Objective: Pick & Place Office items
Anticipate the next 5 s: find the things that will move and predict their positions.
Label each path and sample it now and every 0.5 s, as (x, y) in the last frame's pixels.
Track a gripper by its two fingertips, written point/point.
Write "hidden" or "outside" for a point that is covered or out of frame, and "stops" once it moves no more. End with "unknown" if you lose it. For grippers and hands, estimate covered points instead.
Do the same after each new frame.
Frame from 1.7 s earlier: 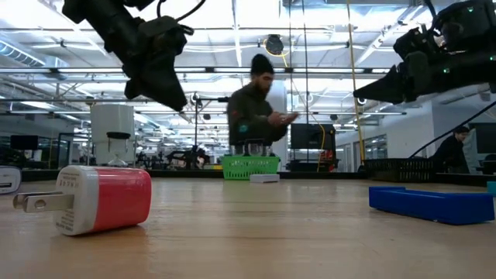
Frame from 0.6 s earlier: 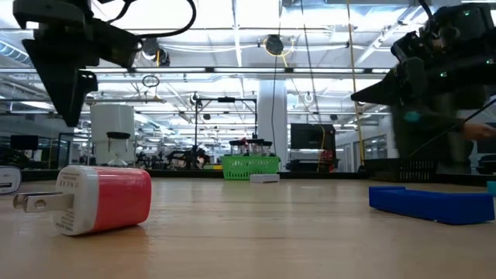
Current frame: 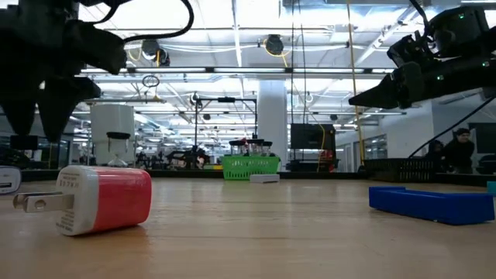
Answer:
purple and white USB charger: (5, 180) (5, 180) (5, 180) (139, 155) (274, 131) (308, 164) (319, 177) (319, 177) (319, 177) (324, 177) (336, 177)
robot's left gripper: (45, 142)/(12, 135) (21, 165)/outside outside (79, 153)/(62, 155) (273, 133)/(278, 134) (308, 162)/(314, 164) (311, 151)/(318, 152) (271, 116)/(271, 116) (231, 97)/(232, 96) (231, 100)/(231, 99) (231, 102)/(231, 101)
robot's right gripper: (349, 99)/(349, 99) (348, 99)/(348, 99) (348, 98)/(348, 98) (348, 96)/(348, 96) (347, 93)/(347, 93) (347, 93)/(347, 93) (347, 92)/(347, 92) (338, 111)/(338, 111) (328, 134)/(326, 134) (325, 166)/(309, 162) (332, 182)/(321, 180)

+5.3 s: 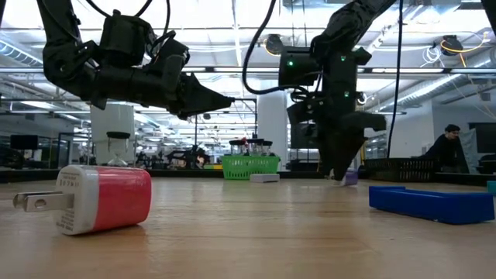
purple and white USB charger: (346, 177) (337, 177) (352, 164) (373, 147) (398, 142) (397, 154) hidden hidden hidden hidden hidden
robot's left gripper: (231, 102)/(231, 102) (230, 105)/(230, 104) (230, 104)/(230, 104) (231, 104)/(231, 103) (231, 101)/(231, 101) (232, 96)/(231, 96) (232, 88)/(232, 87) (233, 84)/(233, 83) (232, 106)/(232, 106) (233, 94)/(233, 94) (233, 95)/(233, 95)
robot's right gripper: (338, 182)/(330, 180) (338, 172)/(328, 169) (340, 183)/(337, 181) (349, 149)/(348, 147) (394, 145)/(401, 142) (394, 157)/(402, 155) (390, 154)/(404, 148) (361, 125)/(362, 125) (388, 132)/(388, 132) (478, 119)/(487, 121) outside

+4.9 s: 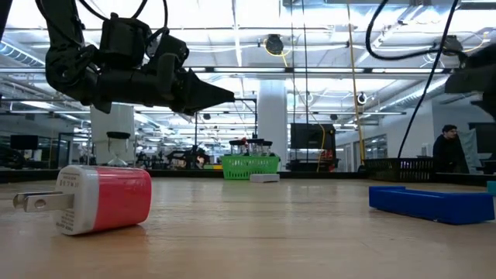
robot's right gripper: outside outside outside outside outside outside outside outside outside outside (486, 186)/outside

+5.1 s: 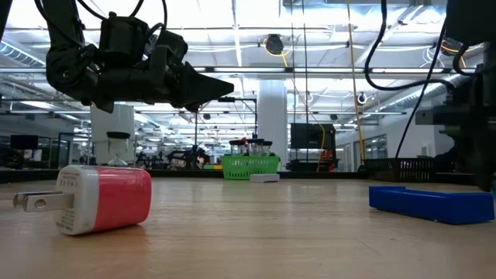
teal rectangular box: (494, 188) hidden (492, 188) (456, 178) (347, 146) (314, 132) (306, 123) (301, 115) (263, 110) (153, 91) hidden
robot's left gripper: (232, 87)/(232, 87) (233, 87)/(232, 86) (234, 84)/(234, 84) (251, 104)/(251, 101) (292, 116)/(295, 81) (293, 132)/(303, 102) (298, 130)/(311, 103) (304, 116)/(307, 110) (267, 111)/(269, 107) (156, 96)/(156, 89) outside
robot's right gripper: (493, 190)/outside outside outside (479, 187)/outside (344, 156)/(345, 153) (327, 146)/(325, 140) (310, 131)/(309, 126) (308, 125)/(308, 119) (331, 101)/(334, 95) (354, 107)/(354, 107) (355, 93)/(355, 93)

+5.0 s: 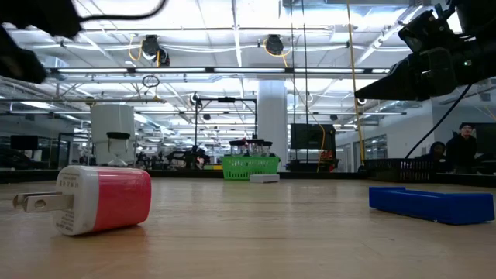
robot's left gripper: outside outside outside outside outside (114, 110)/(113, 109) (211, 91)/(211, 90) (219, 92)/(219, 91) (224, 95)/(224, 94) (234, 120)/(234, 120) (250, 138)/(255, 136)
robot's right gripper: (355, 93)/(355, 93) (355, 94)/(355, 94) (355, 94)/(355, 94) (355, 94)/(355, 94) (355, 94)/(355, 94) (356, 95)/(356, 96) (354, 96)/(354, 97) (356, 106)/(356, 106) (352, 124)/(352, 124) (353, 139)/(353, 139) (344, 132)/(344, 132)

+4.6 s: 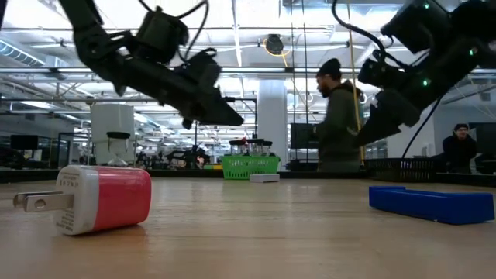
white rectangular box: (264, 178) (264, 178) (264, 178) (264, 178) (264, 178) (263, 178) (263, 178) (263, 178) (264, 178) (255, 171) (211, 138)
robot's left gripper: (243, 122)/(244, 121) (250, 143)/(258, 140) (252, 160)/(276, 160) (254, 170)/(271, 170) (252, 175)/(262, 175) (251, 164)/(267, 163) (253, 174)/(270, 175) (254, 178)/(269, 179) (256, 179)/(267, 181) (246, 178)/(254, 181) (219, 135)/(225, 134)
robot's right gripper: (352, 146)/(352, 146) (345, 129)/(345, 129) (345, 122)/(345, 122) stops

